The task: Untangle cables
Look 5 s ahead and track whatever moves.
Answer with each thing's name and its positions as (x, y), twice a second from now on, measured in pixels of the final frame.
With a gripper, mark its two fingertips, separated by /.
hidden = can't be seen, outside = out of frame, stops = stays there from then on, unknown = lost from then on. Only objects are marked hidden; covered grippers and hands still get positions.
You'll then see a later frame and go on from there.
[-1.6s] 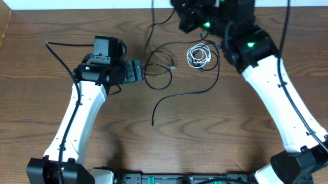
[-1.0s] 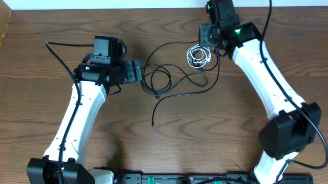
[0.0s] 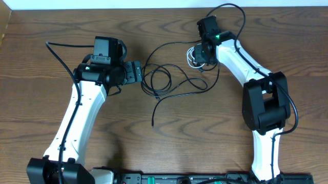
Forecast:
white cable: (199, 56) (214, 46) (223, 40) (210, 48) (203, 55) (210, 52) (216, 50) (223, 54) (208, 79) (197, 93) (204, 91)
short black cable: (196, 83) (205, 83) (209, 85) (198, 91) (190, 93) (186, 96) (183, 98) (181, 100) (180, 100) (179, 100) (189, 96)
robot's left gripper: (119, 76)/(141, 72) (119, 76)/(141, 72) (119, 75)/(141, 72) (146, 56)/(165, 55) (168, 61)/(182, 61) (190, 63)/(199, 68) (195, 69)/(196, 69) (185, 67)/(185, 67) (185, 68)/(185, 68) (181, 67)/(182, 67) (181, 67)/(182, 67)
robot's right gripper: (203, 58)/(204, 58) outside outside (204, 13)/(204, 13) (200, 13)/(200, 13) (201, 14)/(201, 14) (208, 8)/(208, 8) (284, 34)/(284, 34) (230, 53)/(242, 55) (193, 75)/(205, 76) (187, 70)/(190, 71)

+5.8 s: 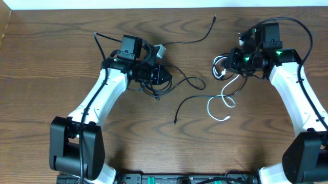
white cable: (222, 87) (201, 68) (200, 68) (202, 66) (200, 59) (200, 55) (208, 52) (188, 55) (181, 56) stops
short black cable: (215, 87) (196, 86) (197, 85) (199, 81) (202, 77) (203, 75) (185, 57) (163, 54) (166, 59) (164, 66) (163, 68)
robot's left gripper: (170, 77)/(171, 77) (174, 78)/(183, 79) (178, 67)/(187, 71) (182, 58)/(190, 63) (182, 50)/(192, 56) (188, 47)/(189, 48) (148, 52)/(148, 52) (114, 56)/(114, 56) (144, 53)/(145, 53) (127, 81)/(128, 81) (126, 84)/(127, 83)
robot's right gripper: (220, 63)/(220, 63) (198, 53)/(198, 53) (195, 55)/(195, 55) (194, 54)/(194, 54) (194, 42)/(194, 42) (194, 39)/(194, 39) (218, 29)/(218, 29) (263, 45)/(263, 45) (231, 57)/(235, 59) (195, 43)/(209, 37) (185, 45)/(197, 40)

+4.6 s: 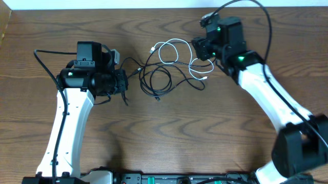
robot's right gripper: (192, 41)/(206, 36) (184, 49)/(196, 43) (188, 54)/(191, 53) (214, 21)/(214, 21) (209, 52)/(217, 50) (190, 78)/(203, 69) (189, 79)/(198, 73) (187, 57)/(201, 45) (189, 71)/(201, 62) (192, 78)/(203, 71) (205, 61)/(205, 61)

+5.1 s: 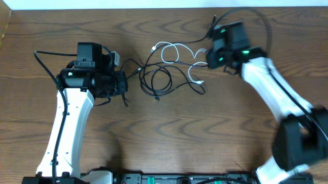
white cable: (183, 59) (225, 61) (266, 63) (283, 53) (311, 69) (316, 81) (309, 90) stops
short black cable: (163, 68) (168, 80) (174, 91) (174, 92) (174, 92) (174, 92) (174, 92) (184, 84) (193, 80) (201, 79) (209, 77)
robot's left gripper: (126, 85)/(127, 85) (126, 85)/(127, 85) (126, 85)/(127, 85) (126, 85)/(127, 85) (126, 83)/(127, 83) (126, 83)/(127, 83) (126, 83)/(127, 83) (144, 64)/(145, 64) (182, 64)/(183, 64) (188, 57)/(188, 58) (188, 51)/(189, 52)
robot's right gripper: (210, 52)/(210, 52) (285, 26)/(285, 26) (292, 41)/(292, 41) (318, 32)/(318, 32) outside outside outside (259, 57)/(270, 62) (221, 65)/(235, 65) (202, 83)/(218, 77) (208, 92)/(210, 92)

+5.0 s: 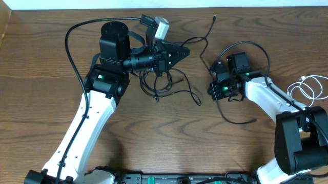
white cable: (309, 91) (309, 91) (309, 91) (309, 91) (309, 91) (309, 91) (309, 91) (309, 89) (309, 86) (309, 83) (309, 83)
short black cable: (210, 77) (214, 70) (218, 63) (218, 59) (214, 59) (248, 65) (291, 73) (306, 90) (306, 100) (303, 106) (303, 106)
robot's left gripper: (188, 51)/(189, 52) (211, 56)/(211, 56) (218, 47)/(219, 47) (217, 38)/(218, 38) (221, 36)/(221, 35) (182, 55)/(191, 51) (138, 83)/(152, 81) (130, 86)/(145, 84) (130, 87)/(144, 85) (130, 87)/(144, 86) (107, 98)/(128, 91)
robot's right gripper: (209, 92)/(209, 92) (221, 66)/(221, 66) (224, 65)/(226, 65) (218, 62)/(221, 60) (213, 61)/(213, 61) (231, 59)/(231, 59) (310, 33)/(310, 33) outside outside (314, 67)/(325, 76) (228, 66)/(241, 65)

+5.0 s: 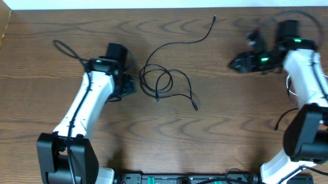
long black cable: (168, 77) (168, 77) (175, 67) (182, 58) (180, 58) (176, 61) (170, 61) (172, 63) (176, 65) (179, 67) (183, 70)
robot's left gripper: (107, 98)/(128, 91) (91, 103)/(112, 91) (91, 103)/(112, 91) (93, 101)/(114, 89) (103, 97)/(124, 86) (101, 98)/(122, 87) stops
robot's right gripper: (228, 66)/(241, 65) (188, 98)/(202, 87) (194, 102)/(194, 102) (230, 40)/(230, 40) (235, 32)/(235, 32) (183, 43)/(183, 43) (166, 69)/(166, 69) (151, 79)/(160, 74) (144, 89)/(156, 81) (156, 91)/(163, 86) (168, 97)/(171, 95)

